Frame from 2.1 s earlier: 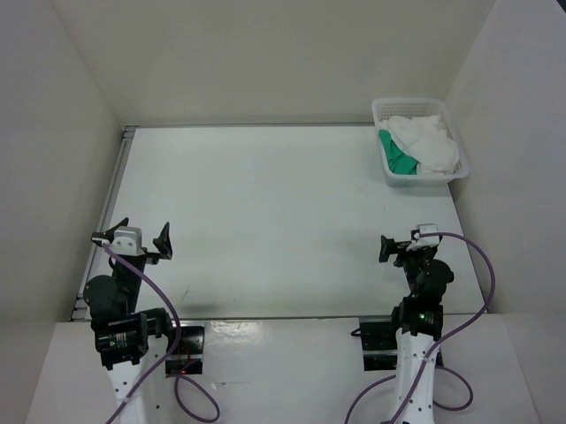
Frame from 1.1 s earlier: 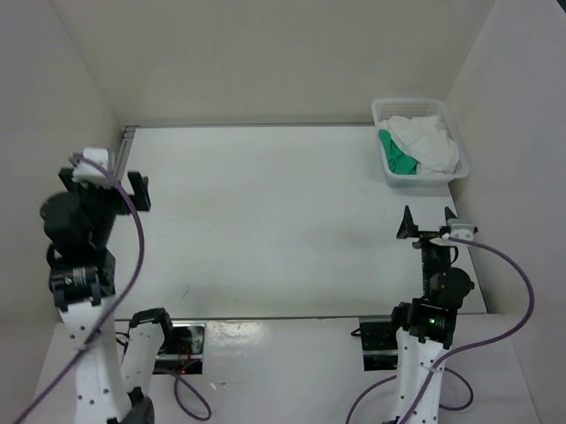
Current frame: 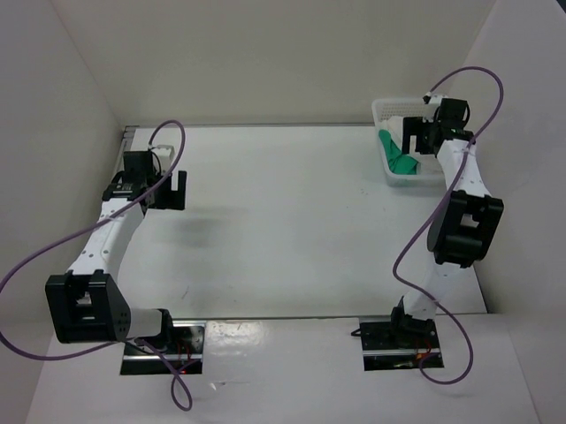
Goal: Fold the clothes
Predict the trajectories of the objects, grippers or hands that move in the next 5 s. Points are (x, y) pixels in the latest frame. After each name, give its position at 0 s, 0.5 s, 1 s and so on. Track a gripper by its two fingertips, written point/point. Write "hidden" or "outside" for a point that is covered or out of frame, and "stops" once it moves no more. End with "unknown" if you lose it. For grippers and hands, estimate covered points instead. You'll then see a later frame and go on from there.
white garment: (423, 144) (423, 144) (424, 144) (408, 146) (388, 149) (242, 221) (204, 304) (202, 314) (202, 314) (207, 304) (270, 184)
robot's left gripper: (153, 199)/(183, 202) (152, 197)/(182, 199) (152, 197)/(182, 199) (152, 197)/(182, 199) (152, 198)/(182, 200) (154, 199)/(184, 202) (160, 196)/(189, 202) (178, 210)/(202, 229) (208, 259)/(215, 284) (215, 281)/(215, 281) (244, 156)/(250, 162)
robot's right gripper: (404, 148)/(432, 147) (404, 149)/(431, 148) (412, 146)/(427, 145) (412, 139)/(412, 139) (379, 127)/(379, 127) (304, 155)/(312, 140) (337, 193)/(361, 171) (357, 188)/(388, 169) (365, 201)/(396, 183) stops

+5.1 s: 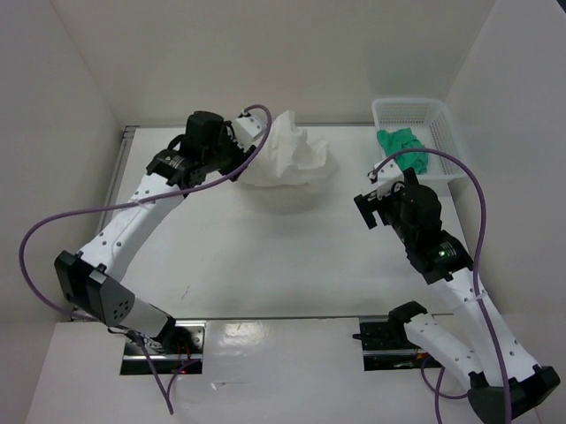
white garment: (283, 159) (288, 169) (288, 169) (282, 170) (276, 172) (271, 176) (280, 191) (290, 206) (299, 221) stops
robot's left gripper: (234, 152)/(248, 166) (209, 216)/(225, 233) (167, 202)/(195, 213) (161, 202)/(190, 210) (161, 202)/(191, 211) (164, 202)/(193, 211) (167, 202)/(195, 211) (171, 205)/(198, 214) stops
robot's right gripper: (366, 202)/(398, 185) (360, 204)/(389, 186) (315, 197)/(336, 178) (284, 208)/(299, 188) (294, 191)/(294, 191) (319, 142)/(319, 142) (345, 235)/(356, 207) (323, 220)/(338, 194) (318, 212)/(332, 196) (319, 207)/(319, 206) (330, 175)/(330, 175)

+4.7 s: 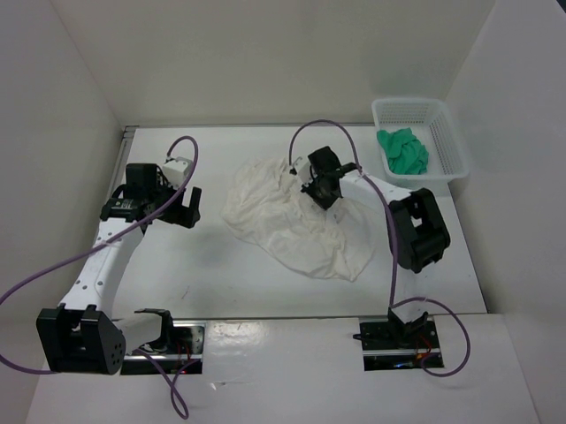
robot's left gripper: (172, 207)/(199, 216) (172, 207)/(199, 216) (172, 207)/(199, 216) (166, 207)/(194, 216) (166, 210)/(194, 219) (166, 210)/(194, 219) (167, 211)/(194, 219) (167, 211)/(194, 219) (166, 211)/(194, 219) (148, 212)/(179, 215) (153, 216)/(180, 220)
robot's right gripper: (322, 204)/(322, 204) (329, 201)/(329, 201) (314, 244)/(319, 214) (268, 200)/(283, 182) (269, 171)/(286, 158) (272, 176)/(288, 165) (270, 169)/(283, 161) (279, 172)/(279, 172) (285, 110)/(285, 110) (228, 191)/(228, 191) (255, 223)/(264, 196)

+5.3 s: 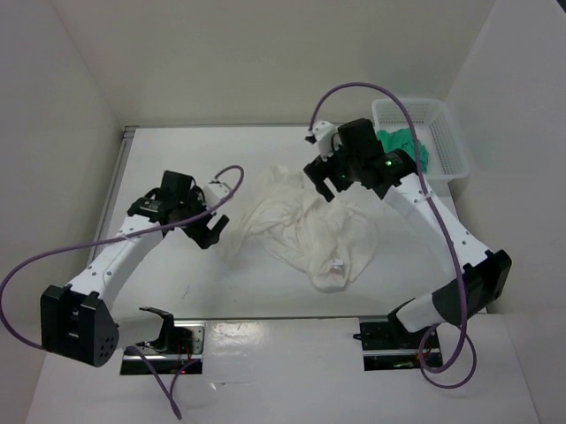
white garment: (308, 229) (308, 229) (308, 229) (308, 229) (308, 229) (308, 229) (308, 229) (308, 229) (307, 228) (302, 225) (285, 223)
robot's left gripper: (200, 220)/(218, 240) (208, 238)/(220, 260) (216, 231)/(226, 247) (219, 246)/(225, 257) (223, 244)/(228, 254) (223, 246)/(227, 254) (226, 246)/(228, 252) (227, 250)/(228, 253) (235, 244)/(235, 244) (223, 165)/(223, 165) (190, 125)/(190, 125)
robot's right gripper: (316, 191)/(336, 170) (327, 204)/(347, 185) (326, 207)/(346, 189) (326, 207)/(346, 189) (326, 206)/(346, 189) (326, 207)/(346, 189) (327, 206)/(347, 187) (328, 207)/(348, 188) (329, 209)/(349, 190) (332, 212)/(353, 192) (330, 219)/(350, 200)

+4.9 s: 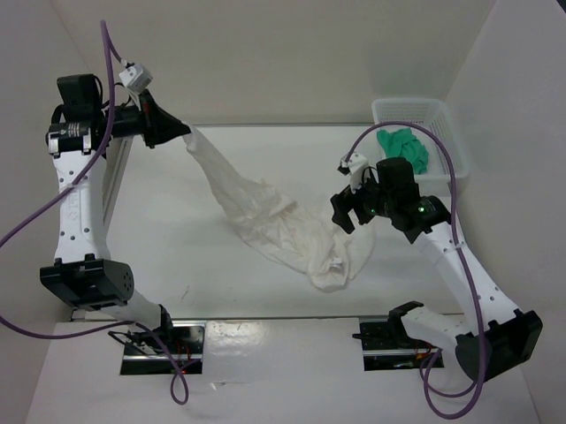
white garment: (288, 223) (279, 223) (275, 223) (273, 223) (272, 223) (272, 212) (271, 197) (267, 179) (257, 153) (239, 167) (215, 204)
robot's left gripper: (191, 128)/(191, 128) (183, 122)/(183, 122) (178, 122)/(178, 122) (177, 122)/(177, 122) (177, 124)/(177, 124) (177, 124)/(177, 124) (171, 129)/(171, 129) (153, 122)/(153, 122) (131, 106)/(131, 106) (131, 104)/(131, 104) (127, 111)/(127, 111)
robot's right gripper: (333, 218)/(353, 199) (306, 215)/(322, 197) (273, 217)/(287, 196) (256, 228)/(268, 204) (252, 223)/(262, 202) (252, 210)/(253, 208) (259, 153)/(259, 153) (278, 94)/(278, 94) (277, 78)/(277, 78) (333, 20)/(333, 20) (241, 139)/(241, 139)

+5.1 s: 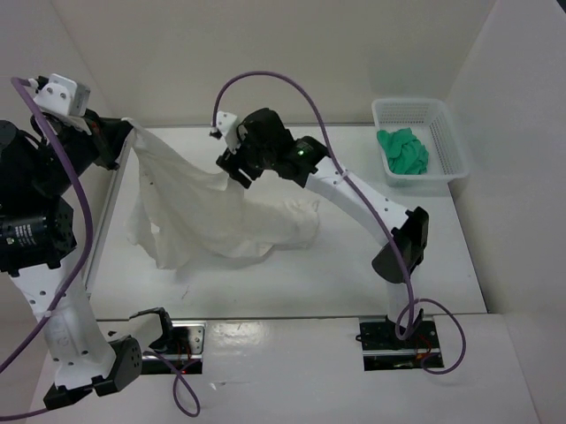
white garment: (210, 212) (215, 227) (217, 235) stops
robot's left gripper: (131, 119)/(131, 119) (153, 161)/(153, 161) (162, 184)/(162, 184) stops
robot's right gripper: (231, 175)/(243, 155) (271, 212)/(286, 188) (296, 224)/(311, 207) (293, 222)/(305, 211) (289, 224)/(299, 215) (291, 239)/(300, 232) (291, 244)/(298, 238) (289, 244)/(295, 238) (296, 231)/(300, 227) stops

